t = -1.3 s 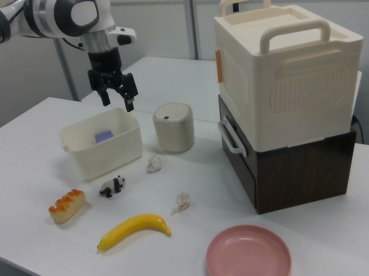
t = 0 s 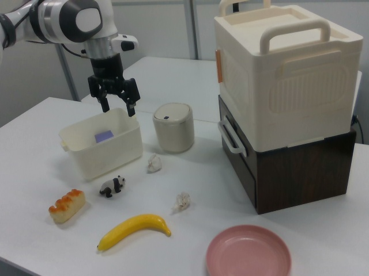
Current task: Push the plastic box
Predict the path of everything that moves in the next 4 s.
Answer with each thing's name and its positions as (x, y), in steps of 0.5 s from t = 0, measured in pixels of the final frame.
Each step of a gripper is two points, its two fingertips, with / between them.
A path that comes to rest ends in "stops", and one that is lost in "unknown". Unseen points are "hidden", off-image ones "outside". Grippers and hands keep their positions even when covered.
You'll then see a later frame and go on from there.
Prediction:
white plastic box: (103, 144) (103, 144) (103, 144) (103, 144) (103, 144) (101, 143) (98, 140) (93, 136) (92, 135)
purple block: (105, 139) (105, 139) (105, 139) (105, 139) (105, 139) (104, 138) (100, 135) (96, 132) (95, 131)
gripper: (132, 115)/(108, 112) (134, 114)/(109, 112) (143, 114)/(113, 120) (148, 121)/(122, 131) (145, 134)/(122, 146) (132, 139)/(109, 150) (124, 139)/(101, 151) (117, 135)/(95, 147) (130, 119)/(104, 129)

